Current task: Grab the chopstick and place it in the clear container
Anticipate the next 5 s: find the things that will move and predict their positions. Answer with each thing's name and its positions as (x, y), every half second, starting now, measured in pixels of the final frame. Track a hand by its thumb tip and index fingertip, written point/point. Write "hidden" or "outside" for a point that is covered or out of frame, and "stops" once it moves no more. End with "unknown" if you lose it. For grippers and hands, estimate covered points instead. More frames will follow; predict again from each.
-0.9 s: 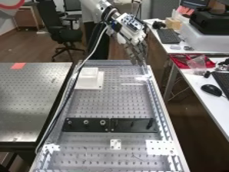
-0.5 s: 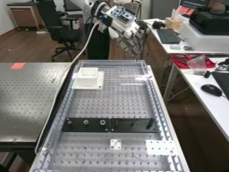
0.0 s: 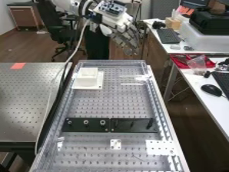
five-fingered robot hand: (129, 53)/(136, 53) (133, 48)/(140, 45) (138, 40)/(146, 34) (138, 39)/(150, 28) (144, 41)/(159, 28) (152, 45)/(168, 33) (158, 46)/(173, 35) (160, 45)/(175, 35) (152, 48)/(167, 38) (145, 51)/(158, 40) (140, 52)/(153, 42)

